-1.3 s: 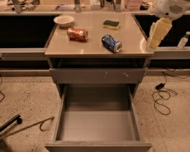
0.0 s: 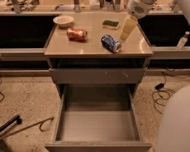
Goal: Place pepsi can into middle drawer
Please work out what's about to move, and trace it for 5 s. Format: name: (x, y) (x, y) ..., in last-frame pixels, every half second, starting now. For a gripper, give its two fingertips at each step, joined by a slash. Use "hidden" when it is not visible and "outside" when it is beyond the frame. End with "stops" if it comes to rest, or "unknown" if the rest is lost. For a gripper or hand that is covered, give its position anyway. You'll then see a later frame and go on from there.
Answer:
robot gripper: (121, 42)/(126, 11) (117, 42)/(125, 15) (114, 42)/(124, 19) (110, 43)/(121, 23) (105, 43)/(117, 26) (101, 44)/(114, 29) (101, 46)/(113, 31) (100, 48)/(112, 34) (99, 50)/(111, 36) (101, 50)/(111, 38) (102, 51)/(111, 40)

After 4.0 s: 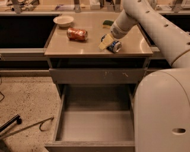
blue pepsi can: (111, 44) (111, 44) (110, 44) (110, 44) (110, 46) (113, 54) (115, 63) (115, 69) (115, 69) (111, 80) (107, 89)
robot gripper: (99, 50)/(111, 36) (101, 50)/(111, 38) (102, 51)/(111, 40) (104, 51)/(111, 42) (104, 52)/(111, 43) (108, 60)/(112, 50) (109, 70)/(113, 59) (110, 76)/(113, 65) (109, 76)/(113, 65) (106, 87)/(109, 76) (102, 96)/(105, 85)

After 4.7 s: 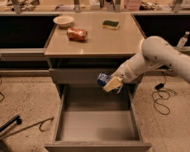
blue pepsi can: (110, 83) (106, 93) (102, 102) (99, 108) (98, 108) (97, 108) (96, 111) (97, 115) (97, 117) stops
robot gripper: (104, 90)/(107, 79) (101, 99)/(104, 89) (97, 108)/(101, 98) (95, 114)/(98, 104) (94, 113)/(97, 104) (92, 113)/(96, 104) (92, 116)/(95, 107) (93, 120)/(96, 112) (93, 122)/(97, 113) stops

